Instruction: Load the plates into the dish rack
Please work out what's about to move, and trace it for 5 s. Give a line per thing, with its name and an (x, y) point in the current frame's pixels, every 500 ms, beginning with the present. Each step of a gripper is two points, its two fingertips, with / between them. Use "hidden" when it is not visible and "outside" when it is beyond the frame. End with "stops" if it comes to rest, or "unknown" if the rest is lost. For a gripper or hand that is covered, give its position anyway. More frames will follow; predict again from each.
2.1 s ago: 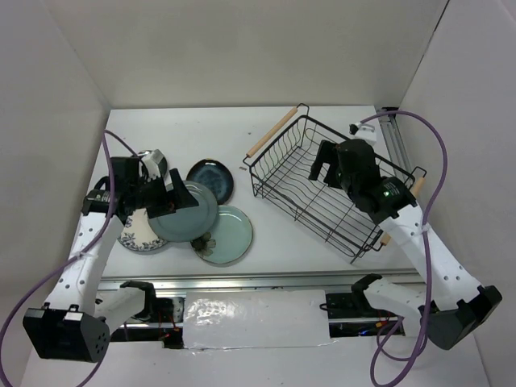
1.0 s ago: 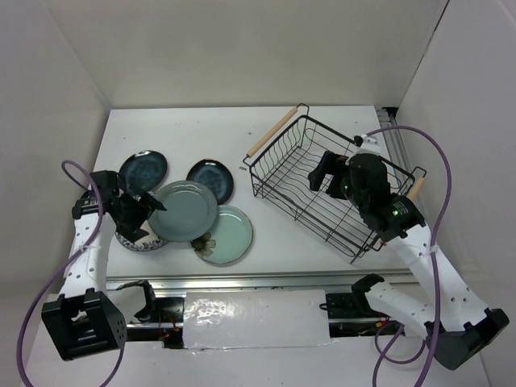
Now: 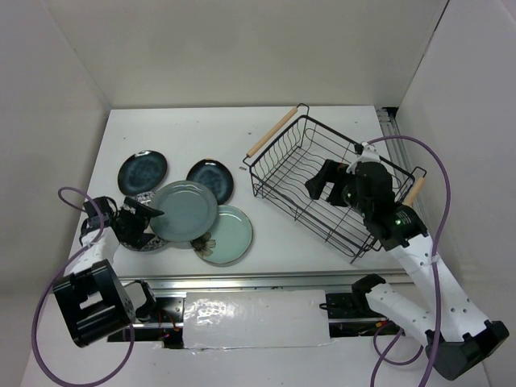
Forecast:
large teal plate: (183, 211) (183, 209) (182, 203) (178, 194) (180, 163) (203, 165) (218, 172) (226, 175) (231, 176) (269, 148) (323, 113)
robot's left gripper: (153, 234)/(161, 213) (158, 227)/(164, 211) (162, 216)/(162, 216) (154, 203)/(155, 203) (146, 157)/(146, 157) (171, 157)/(171, 157) (185, 162)/(185, 162) (193, 163)/(193, 163) (194, 160)/(195, 161) (159, 151)/(170, 144) (154, 163)/(164, 150)
robot's right gripper: (307, 182)/(333, 187) (306, 183)/(331, 188) (302, 182)/(327, 187) (297, 173)/(324, 177) (286, 166)/(312, 163) (251, 166)/(269, 158) (238, 167)/(249, 159) (239, 167)/(244, 163) (243, 166)/(244, 164) (278, 138)/(281, 137) (345, 106)/(349, 103)

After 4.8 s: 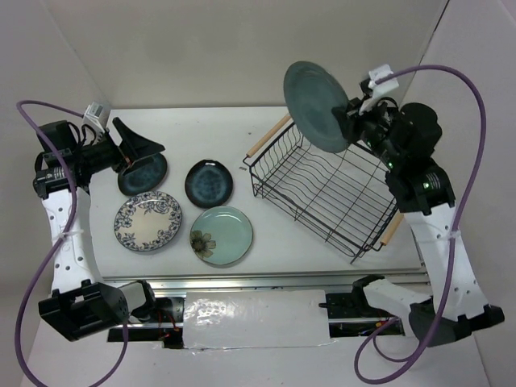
large teal plate: (318, 107) (330, 123) (321, 138) (325, 141) stops
robot's left gripper: (153, 158)/(163, 146) (154, 163)/(164, 151) (157, 173)/(167, 160) (158, 175)/(167, 161) (158, 175)/(167, 161) (158, 174)/(166, 160) (158, 172)/(166, 158) (156, 177)/(165, 162) (171, 197)/(186, 184) (177, 188)/(194, 175) (190, 187)/(205, 177)
robot's right gripper: (333, 107)/(338, 105) (341, 118)/(344, 116) (330, 133)/(333, 131) (334, 135)/(336, 133) (334, 136)/(336, 133) (334, 139)/(336, 136) (324, 141)/(336, 128) (326, 119)/(349, 99) (300, 98)/(327, 85) (295, 147)/(319, 139) (292, 164)/(314, 156)

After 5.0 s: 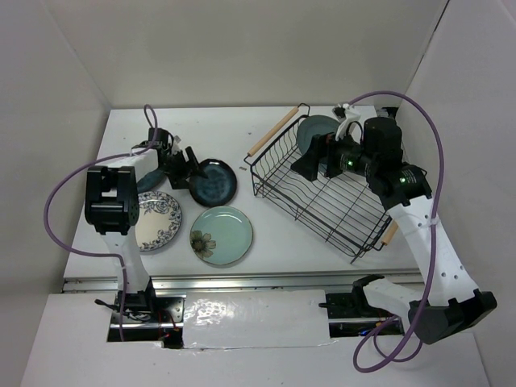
small dark blue plate: (213, 183) (222, 180) (210, 174) (201, 168) (198, 157) (203, 154) (206, 156) (204, 154) (284, 105) (325, 120) (324, 143)
robot's left gripper: (192, 187)/(206, 177) (203, 185)/(204, 184) (192, 175)/(193, 174) (180, 169)/(181, 168) (174, 158)/(175, 157) (177, 155)/(178, 154) (179, 156)/(180, 155) (178, 156)/(178, 156) (159, 151)/(168, 144) (158, 152)/(166, 146) (157, 154)/(165, 147)
robot's right gripper: (292, 165)/(314, 157) (292, 168)/(314, 161) (292, 171)/(314, 164) (290, 175)/(312, 168) (280, 165)/(302, 159) (242, 146)/(260, 142) (222, 153)/(232, 154) (218, 159)/(220, 159) (283, 110)/(287, 109) (342, 124)/(346, 122) (333, 150)/(335, 148)

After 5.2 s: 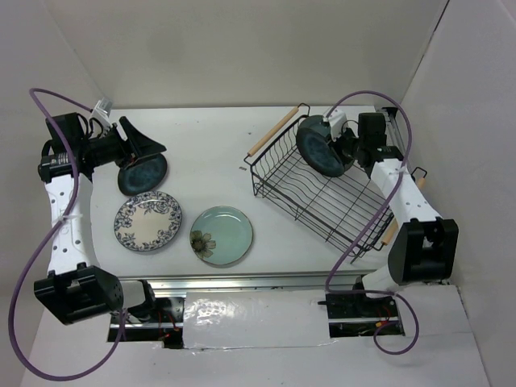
light green flower plate: (221, 235) (221, 235) (221, 235) (221, 235) (221, 235) (221, 235) (221, 235) (221, 235) (222, 235) (226, 233) (225, 223)
robot's left gripper: (156, 154)/(165, 146) (155, 153)/(164, 145) (155, 153)/(164, 145) (156, 153)/(164, 146) (154, 164)/(164, 155) (161, 175)/(174, 162) (168, 180)/(183, 169) (183, 211)/(202, 202) (189, 241)/(207, 227) (200, 244)/(207, 237) (201, 232)/(202, 231)
robot's right gripper: (329, 152)/(332, 149) (327, 153)/(330, 151) (322, 158)/(324, 155) (305, 159)/(320, 140) (303, 138)/(323, 115) (265, 146)/(286, 125) (241, 175)/(265, 158) (258, 221)/(282, 209) (270, 224)/(296, 213) stops

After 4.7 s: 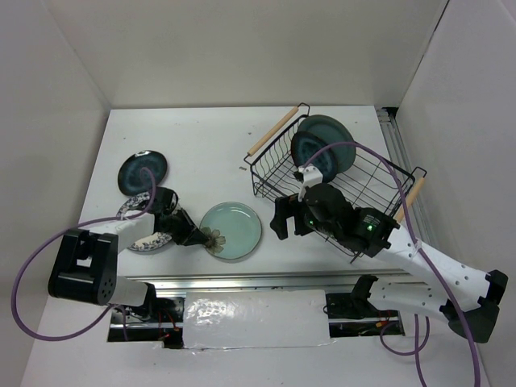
light green flower plate: (231, 231) (221, 216) (213, 196) (215, 174) (221, 175) (228, 168) (304, 133) (310, 149) (310, 159) (307, 164) (304, 170)
robot's left gripper: (204, 241)/(205, 239) (198, 226)/(199, 225) (188, 199)/(189, 198) (184, 175)/(185, 175) (191, 176)/(192, 176) (186, 173)/(195, 172) (161, 165)/(178, 159) (162, 170)/(177, 161) (163, 174)/(178, 164) stops
robot's right gripper: (271, 224)/(298, 214) (266, 224)/(292, 214) (258, 218)/(283, 208) (248, 188)/(270, 182) (238, 175)/(249, 172) (244, 168)/(246, 167) (319, 135)/(323, 133) (328, 154)/(331, 151) (321, 156)/(324, 153) (318, 159)/(321, 156) (312, 165)/(322, 155)

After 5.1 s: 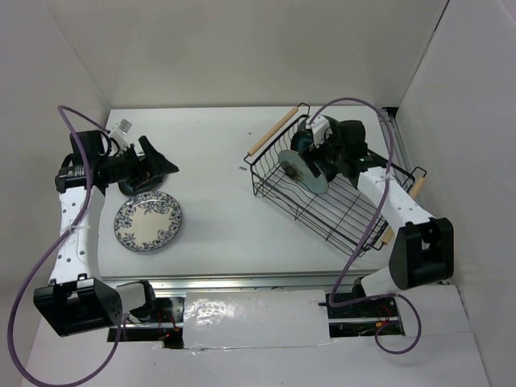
small dark blue plate: (143, 173) (143, 173) (143, 173) (143, 173) (145, 170) (153, 164) (164, 166) (183, 162) (187, 148) (192, 146) (195, 143)
robot's left gripper: (162, 178)/(177, 168) (152, 187)/(169, 171) (122, 187)/(135, 167) (120, 191)/(132, 170) (125, 189)/(133, 176) (137, 177)/(137, 177) (143, 179)/(143, 179) (162, 171)/(162, 171) (160, 158)/(160, 158) (163, 157)/(163, 157) (164, 155)/(164, 155)
robot's right gripper: (307, 163)/(326, 144) (306, 144)/(330, 123) (281, 152)/(304, 137) (275, 181)/(295, 168) (276, 184)/(295, 172) (273, 186)/(293, 174) (274, 186)/(293, 175) (274, 184)/(294, 174) (251, 152)/(268, 146) (224, 153)/(239, 161) (206, 156)/(215, 165)

